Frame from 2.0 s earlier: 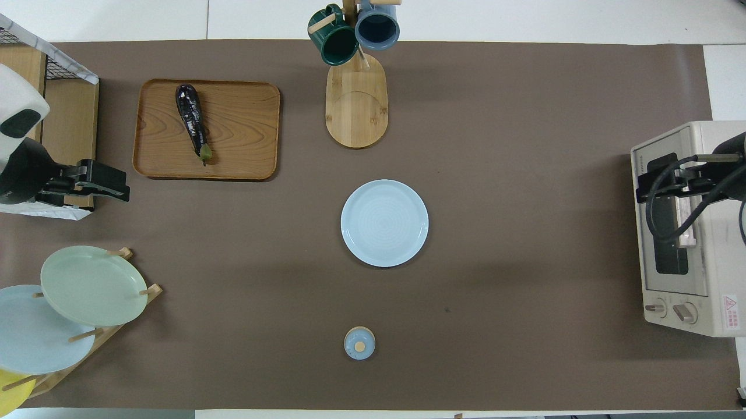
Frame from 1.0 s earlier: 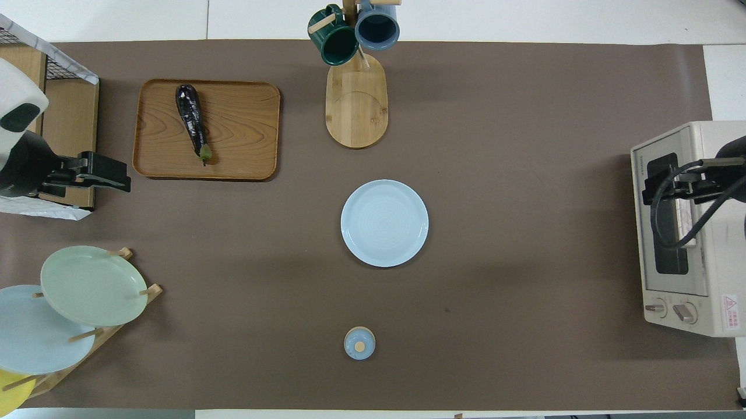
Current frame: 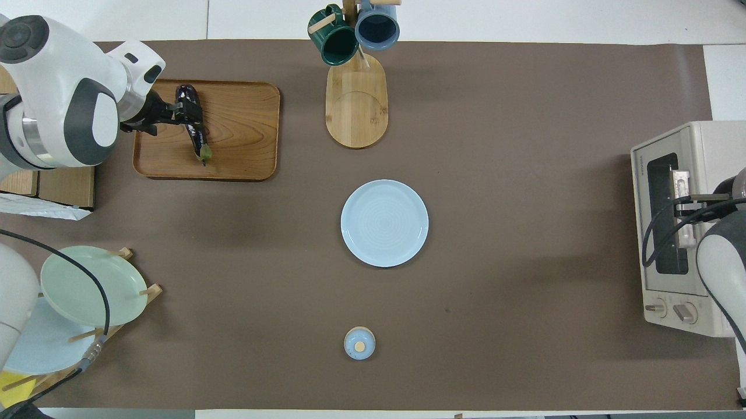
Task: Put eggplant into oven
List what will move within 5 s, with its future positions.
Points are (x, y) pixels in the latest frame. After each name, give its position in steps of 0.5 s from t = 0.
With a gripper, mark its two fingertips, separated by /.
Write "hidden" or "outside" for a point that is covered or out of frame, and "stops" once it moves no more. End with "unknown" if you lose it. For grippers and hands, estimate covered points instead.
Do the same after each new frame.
dark purple eggplant: (194, 122) (194, 122) (194, 122) (184, 118) (209, 135) (321, 203) (373, 238) (381, 235) (381, 235) hidden (381, 235)
oven door with glass window: (669, 212) (669, 212) (668, 212) (653, 213) (627, 215) (608, 218) stops
robot's left gripper: (195, 123)/(154, 129) (206, 111)/(169, 119) (207, 118)/(179, 123) (195, 114)/(179, 117) (222, 133)/(203, 138) (331, 194)/(313, 197) (384, 232)/(367, 234) (390, 231)/(370, 233) (351, 196)/(307, 205) (231, 163)/(184, 171) (143, 172)/(88, 180)
robot's right gripper: (692, 217)/(692, 217) (694, 218)/(693, 218) (690, 217)/(689, 217) (665, 214)/(664, 214) (602, 208)/(602, 208) (564, 208)/(564, 209) (540, 207)/(539, 207) (531, 191)/(513, 192) (531, 189)/(488, 193) (407, 195)/(360, 193) (354, 207)/(313, 206)

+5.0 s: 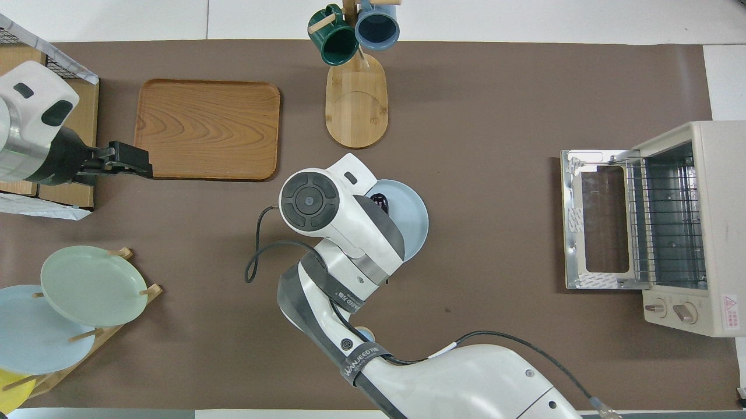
dark purple eggplant: (381, 235) (381, 235) (384, 236) (432, 216) hidden hidden hidden (643, 226) (651, 225) (669, 224) (678, 223)
light blue plate: (385, 222) (385, 222) (388, 224) (424, 207) hidden hidden hidden (660, 216) (661, 217) (670, 218) (674, 219)
robot's left gripper: (145, 169)/(91, 177) (137, 196)/(79, 202) (135, 183)/(76, 187) (138, 188)/(77, 188) (135, 192)/(74, 192) (134, 192)/(73, 192) (135, 193)/(73, 193) (135, 193)/(73, 193) (132, 193)/(71, 193) stops
robot's right gripper: (355, 208)/(312, 207) (350, 224)/(326, 225) (351, 232)/(344, 233) (386, 211)/(385, 211) (530, 192)/(529, 192) (596, 219)/(594, 219) (612, 226)/(610, 226) (625, 229)/(618, 231) (610, 213)/(586, 219) (549, 213)/(546, 214) (548, 219)/(546, 220)

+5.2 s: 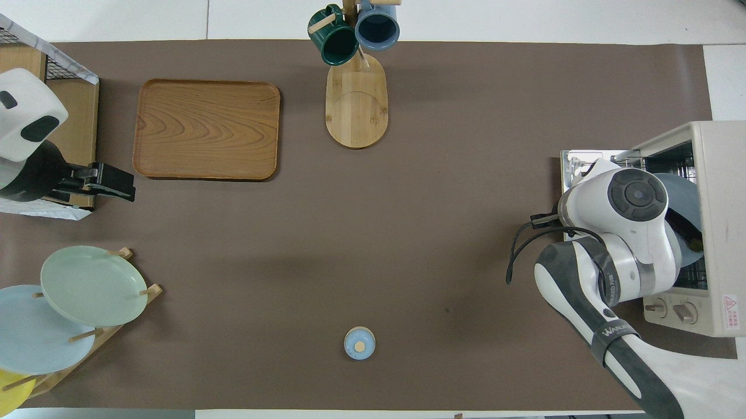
oven door with glass window: (604, 219) (605, 218) (633, 214) (663, 212) (669, 212) stops
robot's right gripper: (552, 219)/(550, 219) (561, 218)/(558, 218) (614, 198)/(611, 200) (675, 197)/(671, 198) (696, 191)/(688, 193) (697, 187)/(659, 195) (717, 193)/(658, 199) (722, 193)/(662, 199) (730, 192)/(668, 197) (727, 187)/(665, 192) (724, 187)/(663, 192)

